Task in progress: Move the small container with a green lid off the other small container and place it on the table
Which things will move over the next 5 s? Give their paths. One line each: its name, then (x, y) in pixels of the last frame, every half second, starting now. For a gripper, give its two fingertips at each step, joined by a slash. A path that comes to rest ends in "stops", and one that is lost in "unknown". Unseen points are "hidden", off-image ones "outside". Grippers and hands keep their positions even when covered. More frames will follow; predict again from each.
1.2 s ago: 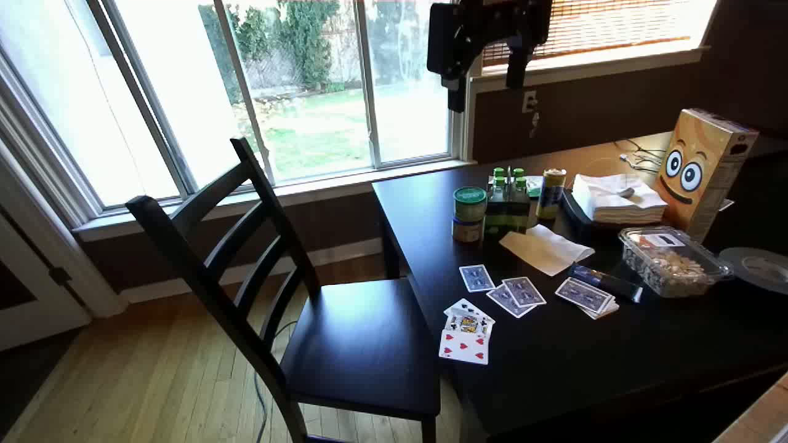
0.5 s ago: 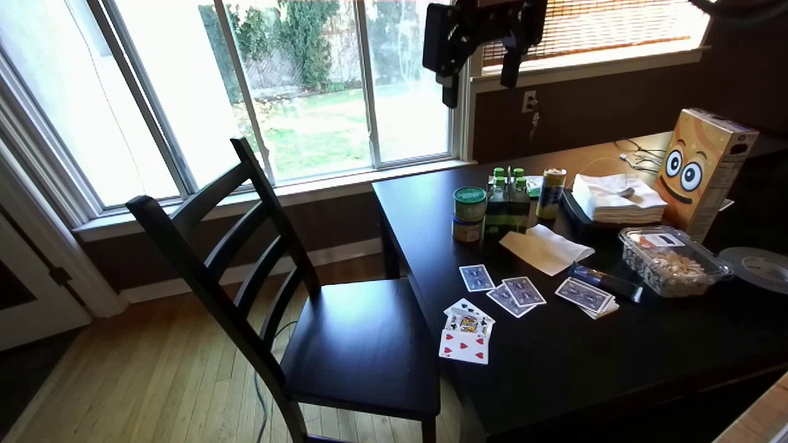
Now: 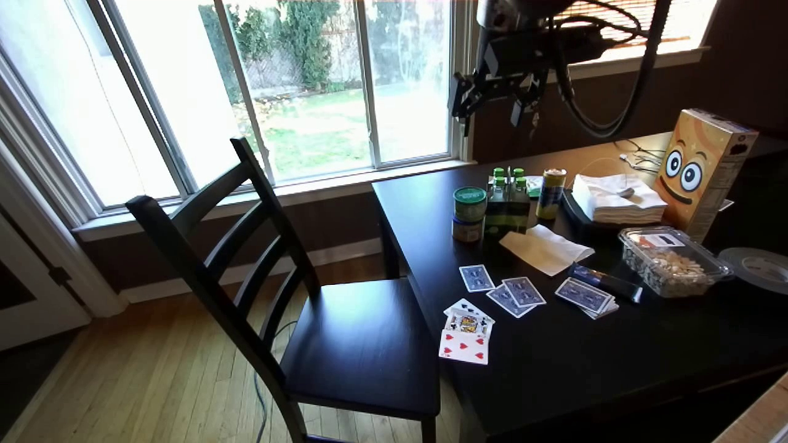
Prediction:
gripper: (513, 123)/(466, 133) (510, 166)/(469, 171) (503, 180)/(466, 183) (501, 182)/(465, 184) (497, 183)/(462, 183) (491, 196)/(458, 197) (485, 200)/(453, 201) (483, 199)/(451, 201) (480, 197)/(449, 201) stops

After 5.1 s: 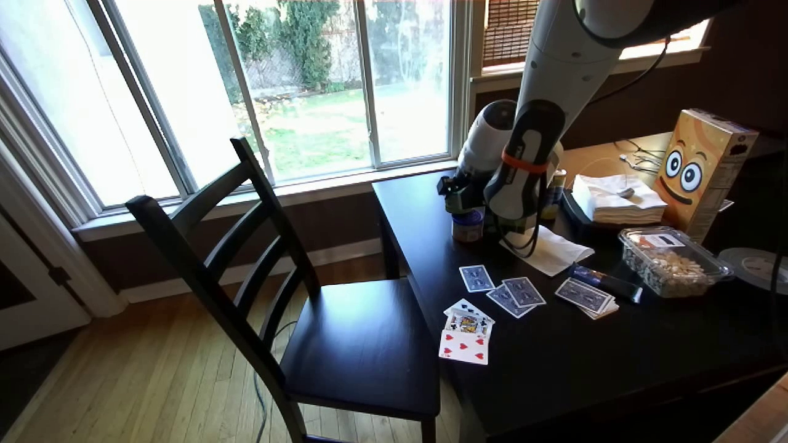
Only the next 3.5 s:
small container with green lid: (461, 198) (449, 187) (440, 202) (437, 217) stops
gripper: (473, 193)/(445, 197) (461, 178)/(433, 182) (453, 183)/(426, 185) (444, 197)/(418, 199) (447, 190)/(420, 193) (458, 176)/(426, 178) (493, 182)/(456, 187) (508, 181)/(468, 187)

